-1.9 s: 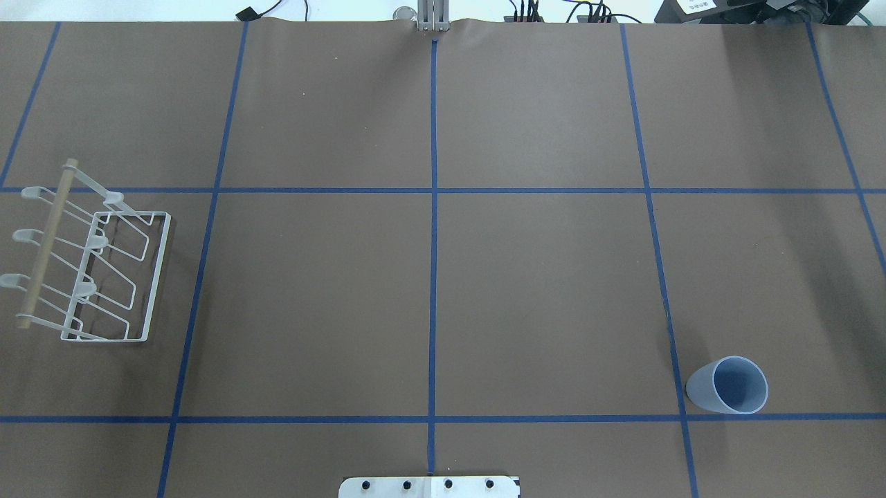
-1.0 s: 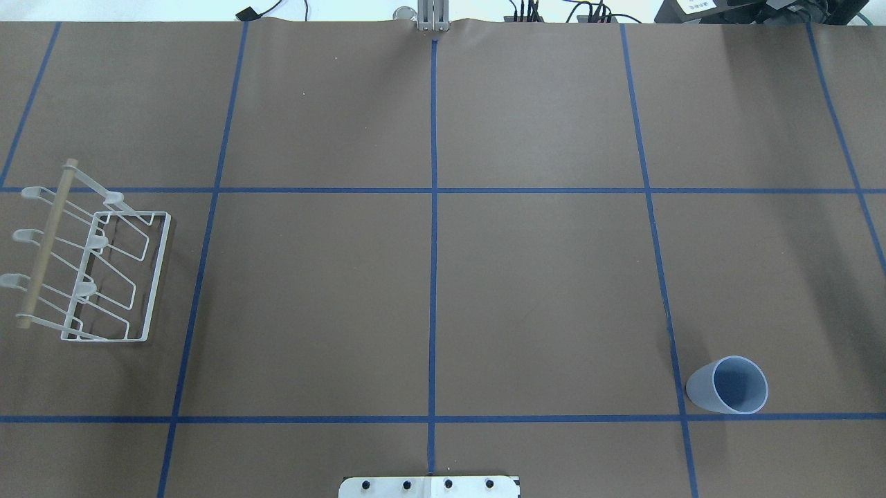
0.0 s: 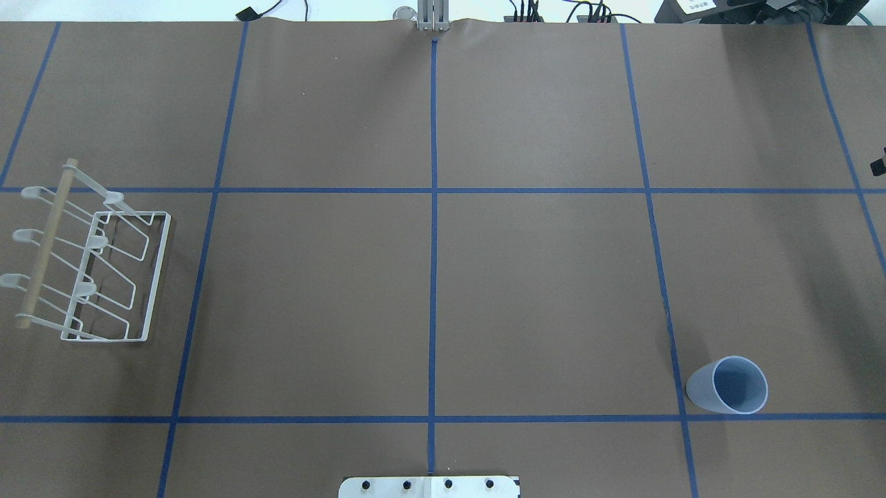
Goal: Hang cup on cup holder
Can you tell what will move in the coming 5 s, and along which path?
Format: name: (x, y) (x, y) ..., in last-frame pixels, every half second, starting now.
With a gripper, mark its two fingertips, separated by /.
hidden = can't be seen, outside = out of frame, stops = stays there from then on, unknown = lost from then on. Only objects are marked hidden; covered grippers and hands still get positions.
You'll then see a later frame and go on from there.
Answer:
light blue cup: (728, 386) (728, 386) (728, 386) (728, 386) (728, 386) (728, 386) (728, 386) (730, 384) (731, 372) (714, 339) (623, 291)
robot's right gripper: (872, 171)/outside (840, 191)/outside (812, 268)/(862, 265) (759, 322)/(807, 318) (752, 367)/(797, 355) (745, 393)/(787, 375) (743, 390)/(779, 373) (751, 381)/(762, 376) (764, 363)/(766, 362) (726, 313)/(728, 312) (619, 241)/(621, 242)

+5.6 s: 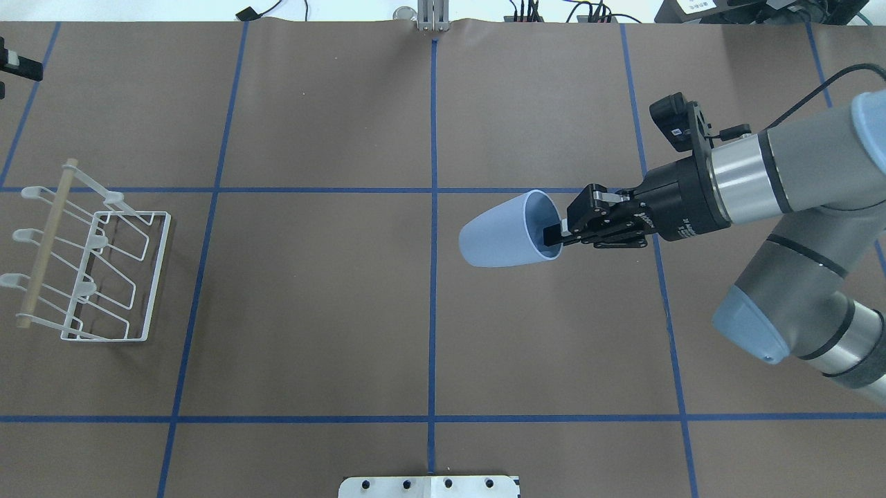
light blue cup: (511, 231) (474, 232) (444, 229) (404, 222) (364, 214) (344, 213) (335, 214) (328, 215) (327, 207) (323, 198) (314, 195)
robot's left gripper: (7, 88)/(41, 73) (85, 94)/(114, 88) (190, 116)/(208, 85) (243, 148)/(258, 102) (265, 158)/(269, 104) (273, 167)/(258, 95) (279, 185)/(255, 109) (285, 202)/(258, 126) (293, 216)/(267, 141) (295, 222)/(269, 151) (296, 221)/(271, 154)
robot's right gripper: (545, 240)/(547, 241) (506, 245)/(507, 246) (465, 240)/(467, 242) (424, 252)/(425, 254) (395, 241)/(396, 244) (378, 243)/(378, 246) (369, 251)/(370, 254) (370, 247)/(370, 250) (367, 235)/(367, 239) (363, 231)/(364, 234) (355, 228)/(356, 231)

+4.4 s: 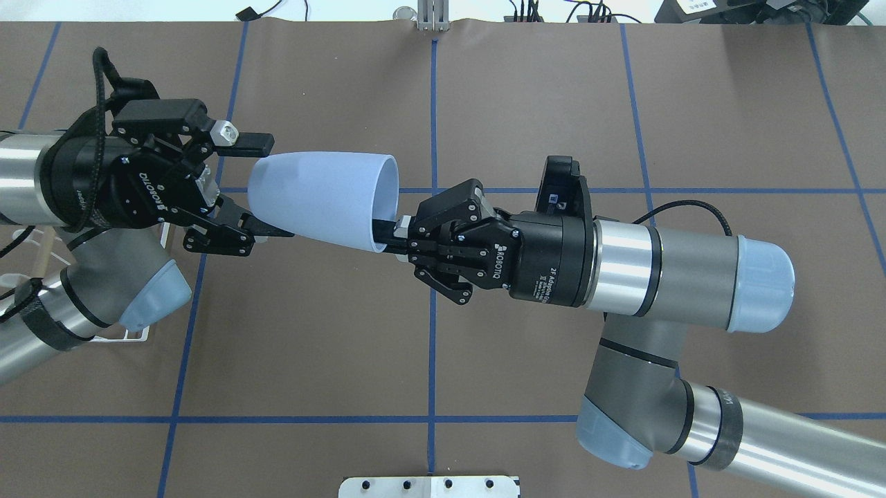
light blue cup: (325, 199) (315, 195) (312, 197) (282, 192) (211, 156) (115, 89) (61, 61) (57, 86) (46, 97) (62, 156) (77, 176)
robot's left gripper: (295, 223)/(268, 150) (295, 222)/(270, 152) (295, 219)/(273, 160) (285, 219)/(262, 161) (192, 168)/(170, 125) (85, 84)/(81, 46) (28, 76)/(36, 41) (20, 88)/(41, 53) (0, 95)/(40, 77) (20, 162)/(70, 151) (41, 169)/(92, 160)
robot's right gripper: (365, 231)/(365, 235) (355, 228)/(356, 231) (356, 220)/(358, 238) (384, 186)/(388, 256) (455, 186)/(465, 234) (553, 173)/(574, 195) (647, 163)/(679, 168) (704, 147)/(744, 143) (740, 141)/(785, 129) (750, 138)/(796, 124) (751, 141)/(797, 127)

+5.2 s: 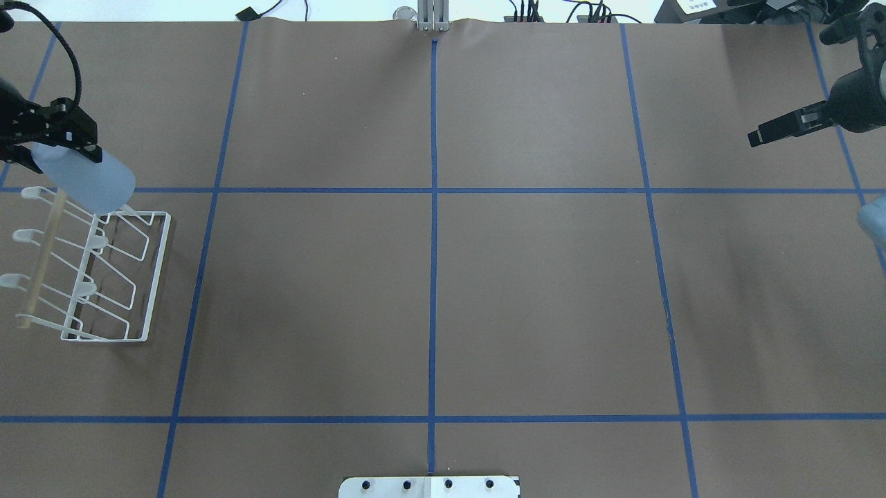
light blue cup: (84, 176) (86, 174) (94, 174) (103, 180) (109, 192) (110, 196) (129, 210) (136, 216) stops
robot's left gripper: (46, 165)/(96, 156) (49, 162)/(99, 155) (57, 159)/(106, 153) (69, 167)/(117, 161) (78, 181)/(125, 175) (78, 185)/(126, 179) (71, 180)/(134, 174) (4, 148)/(69, 151) outside outside outside
robot's right gripper: (750, 141)/(797, 127) (750, 141)/(796, 128) (750, 141)/(796, 128) (749, 141)/(795, 128) (749, 141)/(795, 128) (749, 140)/(795, 128) (753, 140)/(802, 129) (802, 123)/(856, 115) (878, 123)/outside outside outside

